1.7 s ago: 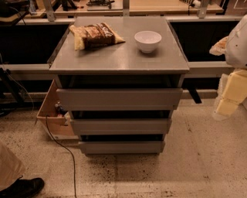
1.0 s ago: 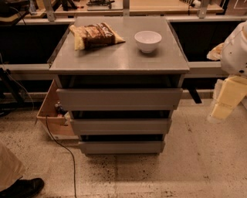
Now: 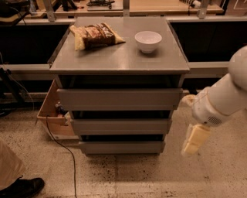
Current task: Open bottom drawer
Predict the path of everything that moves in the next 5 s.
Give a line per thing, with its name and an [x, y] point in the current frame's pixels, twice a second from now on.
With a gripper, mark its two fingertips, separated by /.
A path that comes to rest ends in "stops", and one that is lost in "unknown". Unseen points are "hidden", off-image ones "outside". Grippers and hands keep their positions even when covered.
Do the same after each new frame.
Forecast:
white gripper with yellow fingers: [183, 100]/[186, 154] [170, 112]/[174, 161] [165, 116]/[169, 164] [157, 119]/[158, 163] [150, 123]/[150, 163] [144, 127]/[144, 165] [141, 130]/[141, 166] [141, 132]/[141, 167] [142, 135]/[142, 167] [143, 137]/[142, 167] [146, 139]/[143, 168]

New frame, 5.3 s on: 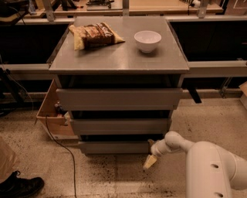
grey drawer: [122, 145] [122, 145] [122, 145] [122, 145] [122, 146] [122, 148] [122, 149] [122, 153] [122, 157] stops
white gripper with yellow fingers: [149, 140]/[145, 168] [149, 138]/[143, 164] [149, 136]/[142, 160] [147, 138]/[141, 158] [146, 140]/[142, 155] [147, 144]/[143, 163] [152, 147]/[147, 175] [152, 155]/[148, 178] [151, 165]/[149, 180] [154, 157]/[151, 184] [151, 154]/[148, 177]

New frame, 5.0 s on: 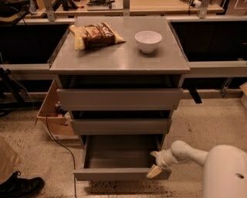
white gripper with yellow fingers: [151, 154]/[148, 177] [148, 154]/[146, 164] [145, 154]/[145, 155] [144, 154]/[145, 156] [143, 159]/[144, 161] [143, 164]/[143, 166] [142, 166]/[143, 167] [142, 166]/[143, 168] [143, 169]/[144, 171] [148, 170]/[148, 172] [151, 172]/[152, 174]

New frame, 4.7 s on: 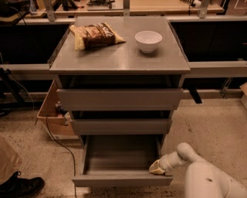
white gripper with yellow fingers: [149, 170]/[150, 172] [152, 172]/[153, 174] [154, 175]/[156, 177] [154, 172]/[155, 174] [153, 169]/[154, 171] [151, 168]/[151, 169] [145, 169]/[145, 171] [140, 170]/[141, 172] [140, 172]/[141, 174] [143, 175]/[143, 177] [145, 179]/[146, 181]

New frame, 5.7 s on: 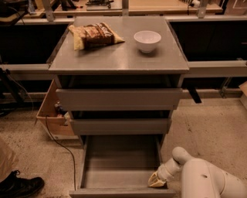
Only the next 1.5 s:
white gripper with yellow fingers: [149, 184]/[150, 186] [152, 189]/[153, 191] [156, 186]/[157, 188] [160, 182]/[161, 184]

